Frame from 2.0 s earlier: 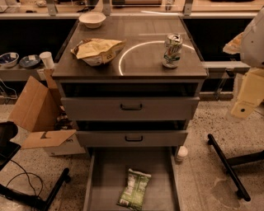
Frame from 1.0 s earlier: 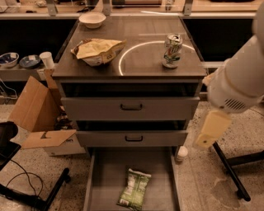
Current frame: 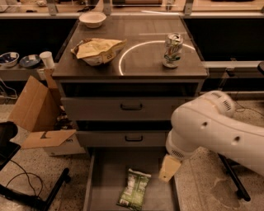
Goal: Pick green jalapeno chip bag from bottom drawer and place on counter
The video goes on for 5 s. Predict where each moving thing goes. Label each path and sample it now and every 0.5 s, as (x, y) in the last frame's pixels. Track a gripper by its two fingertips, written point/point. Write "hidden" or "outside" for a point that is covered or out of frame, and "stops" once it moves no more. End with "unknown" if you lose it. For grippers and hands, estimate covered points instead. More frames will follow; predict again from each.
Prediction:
green jalapeno chip bag: (134, 190) (134, 190) (134, 190) (134, 190) (134, 190) (134, 190) (134, 190) (134, 190) (134, 190) (133, 190) (128, 190)
robot gripper with yellow fingers: (163, 180)/(173, 134) (155, 181)/(166, 139) (147, 181)/(158, 143) (139, 181)/(151, 148) (130, 179)/(142, 151) (126, 178)/(138, 154) (125, 180)/(137, 157) (129, 192)/(139, 168) (132, 206)/(142, 181) (130, 206)/(139, 185) (127, 200)/(133, 188)

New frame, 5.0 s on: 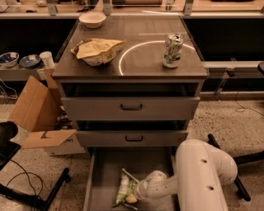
green jalapeno chip bag: (128, 190) (128, 189) (130, 184) (133, 177) (135, 165) (137, 153) (137, 152) (135, 153) (135, 154) (133, 129) (132, 95)
robot gripper with yellow fingers: (127, 200)/(133, 188) (128, 197)/(131, 192) (129, 193)/(132, 188) (130, 186)/(134, 180) (133, 174)/(137, 168) (135, 162)/(139, 156) (134, 161)/(138, 154) (134, 164)/(138, 156) (134, 167)/(138, 159) (133, 144)/(137, 135) (130, 109)/(135, 100)

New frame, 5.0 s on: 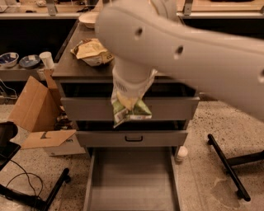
green jalapeno chip bag: (132, 95) (130, 81) (128, 67) (126, 45) (118, 13) (122, 7) (126, 1) (137, 1) (148, 2) (144, 3) (135, 4)
robot gripper with yellow fingers: (130, 109)/(135, 100) (128, 93)/(134, 84) (126, 77)/(134, 67) (124, 55)/(132, 44) (119, 21)/(125, 9) outside outside outside (148, 5)/(152, 1) (144, 6)/(148, 1) (135, 7)/(139, 2)

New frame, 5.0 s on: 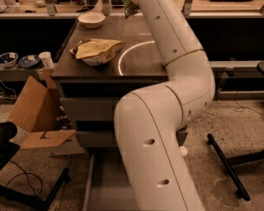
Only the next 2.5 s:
green jalapeno chip bag: (135, 4) (128, 17) (128, 19) (129, 24) (129, 37) (129, 37)
robot gripper with yellow fingers: (135, 7)/(139, 2) (127, 19)/(131, 14) (126, 20)/(133, 15) (123, 23)/(136, 15) (117, 32)/(142, 16) (117, 17)/(144, 4)

